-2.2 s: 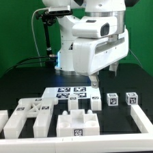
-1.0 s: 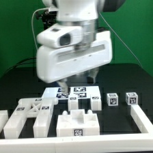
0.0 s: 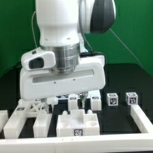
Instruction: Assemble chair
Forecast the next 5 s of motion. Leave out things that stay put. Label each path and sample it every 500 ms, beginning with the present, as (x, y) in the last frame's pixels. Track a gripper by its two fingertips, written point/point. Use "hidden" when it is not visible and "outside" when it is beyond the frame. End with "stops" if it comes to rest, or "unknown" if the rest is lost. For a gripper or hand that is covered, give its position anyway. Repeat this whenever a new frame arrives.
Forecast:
white chair seat: (78, 124) (79, 124) (83, 123) (87, 122) (88, 121) (100, 124) (109, 126) (109, 126) (109, 126) (109, 126) (111, 126)
gripper: (52, 113)/(77, 108) (52, 121)/(78, 116) (61, 120)/(69, 118) (65, 119)/(65, 119) (66, 119)/(66, 119) (79, 124)/(79, 124) (103, 128)/(103, 128) (106, 128)/(107, 128) (82, 127)/(102, 121) (79, 133)/(103, 126) (86, 132)/(97, 128)

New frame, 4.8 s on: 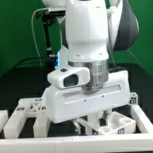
white chair seat: (109, 126) (113, 126) (118, 127) (122, 127) stops
gripper: (79, 133)/(103, 126) (90, 130)/(92, 129) (94, 129)/(95, 129) (99, 129)/(100, 129) (97, 129)/(103, 128) (86, 130)/(113, 127) (85, 128)/(112, 125) (79, 102)/(105, 99) (82, 101)/(106, 98) (83, 97)/(105, 94) (84, 100)/(106, 99)

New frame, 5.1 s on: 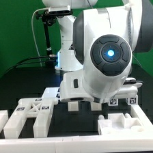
white chair leg: (96, 102) (96, 102) (97, 102) (99, 98) (102, 91) (108, 83) (117, 75) (128, 81) (141, 88) (141, 99) (140, 111)
gripper: (84, 100)/(106, 99) (88, 101)/(110, 101) (93, 101)/(105, 101) (94, 101)/(104, 101) (96, 83)/(107, 82) (101, 82)/(112, 81) (110, 68)/(122, 67) (129, 69)/(142, 67) (132, 73)/(146, 71) (134, 90)/(147, 88) (132, 97)/(144, 95)

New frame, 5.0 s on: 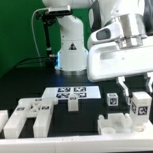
white chair leg: (140, 111) (140, 115) (139, 116) (138, 116) (138, 116) (137, 116) (137, 116) (138, 116) (139, 117) (140, 117) (140, 117)
gripper: (132, 97)/(144, 95) (132, 103)/(145, 101) (129, 103)/(145, 101) (123, 104)/(151, 100) (124, 107)/(152, 102) (120, 109)/(149, 104) (130, 108)/(143, 106) (130, 107)/(144, 108) (134, 106)/(142, 109) (129, 108)/(151, 110) (130, 109)/outside

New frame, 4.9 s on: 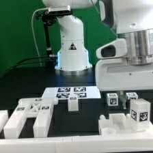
gripper: (130, 108)/outside (125, 112)/(152, 106) (132, 110)/(145, 108) (133, 107)/(143, 110) (133, 107)/(143, 110) (127, 108)/outside (125, 111)/outside (132, 109)/(145, 108) (132, 107)/(142, 110) (130, 104)/(150, 111) (119, 110)/(150, 110)

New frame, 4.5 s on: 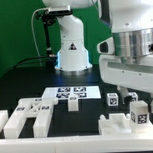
white chair seat: (123, 128) (123, 128) (123, 128) (122, 126) (120, 125) (120, 126) (122, 128) stops
gripper: (130, 104)/(150, 111) (119, 110)/(150, 110) (131, 109)/outside (138, 108)/(152, 108) (133, 108)/(146, 111) (137, 108)/(143, 113) (127, 110)/(152, 114) (123, 112)/(152, 112) (130, 115)/(146, 114) (131, 114)/(144, 115) (137, 112)/(143, 116)

